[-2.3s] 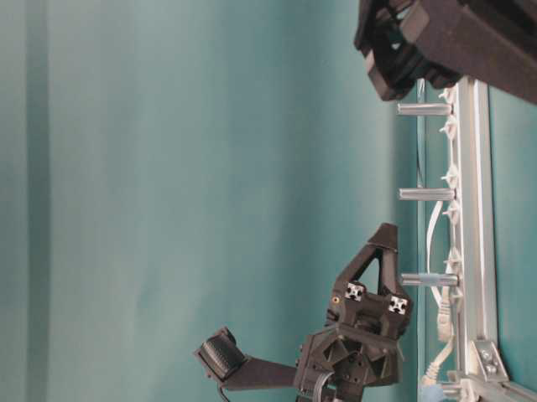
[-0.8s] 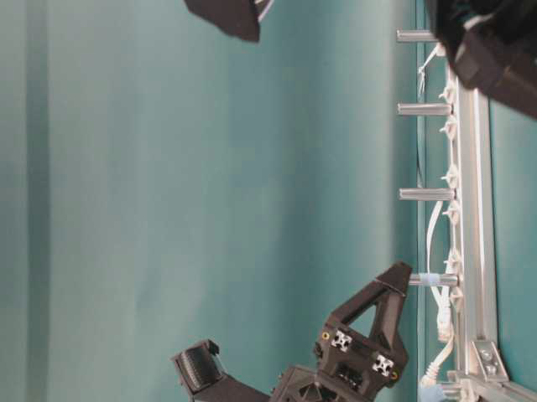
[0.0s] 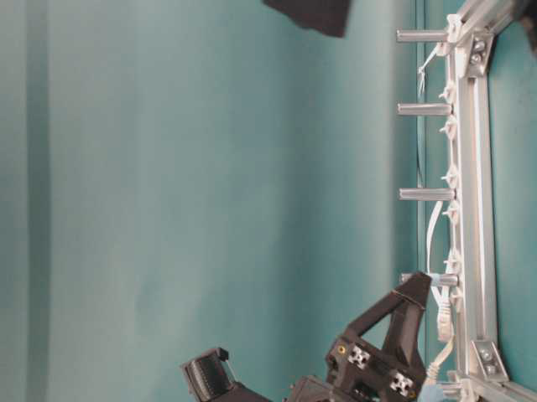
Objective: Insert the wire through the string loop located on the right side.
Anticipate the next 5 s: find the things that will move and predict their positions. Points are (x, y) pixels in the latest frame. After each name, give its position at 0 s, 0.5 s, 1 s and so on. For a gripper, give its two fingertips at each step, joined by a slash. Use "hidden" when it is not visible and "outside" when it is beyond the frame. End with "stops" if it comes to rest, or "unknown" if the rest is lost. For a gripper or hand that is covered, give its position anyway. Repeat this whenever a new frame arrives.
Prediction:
left gripper: (425, 275)/(425, 275) (440, 286)/(440, 286) (444, 289)/(444, 289) (445, 289)/(445, 289) (445, 289)/(445, 289) (449, 291)/(444, 292) (456, 293)/(443, 297) (462, 296)/(442, 301) (469, 300)/(447, 306) (477, 304)/(454, 310) (477, 301)/(455, 307)

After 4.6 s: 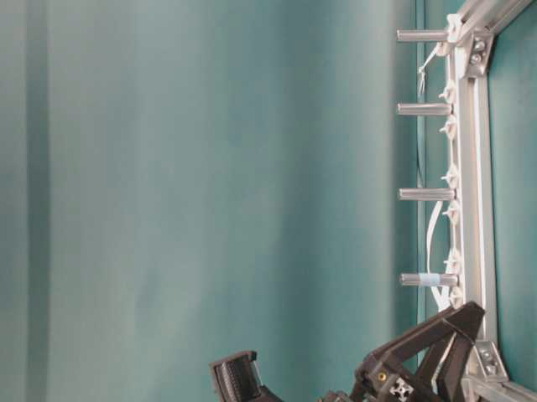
left gripper: (479, 306)/(456, 311) (476, 300)/(454, 306) (473, 295)/(452, 301) (469, 290)/(453, 295) (465, 286)/(458, 289) (464, 285)/(460, 286) (464, 285)/(460, 286) (462, 283)/(458, 284) (458, 279)/(456, 280) (455, 276)/(454, 276) (455, 274)/(454, 274)

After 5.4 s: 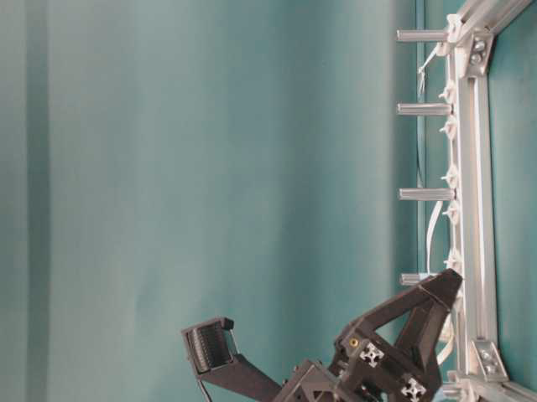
left gripper: (456, 273)/(456, 273) (470, 266)/(454, 264) (493, 256)/(468, 252) (535, 223)/(530, 216) (535, 163)/(535, 166) outside outside outside outside outside outside

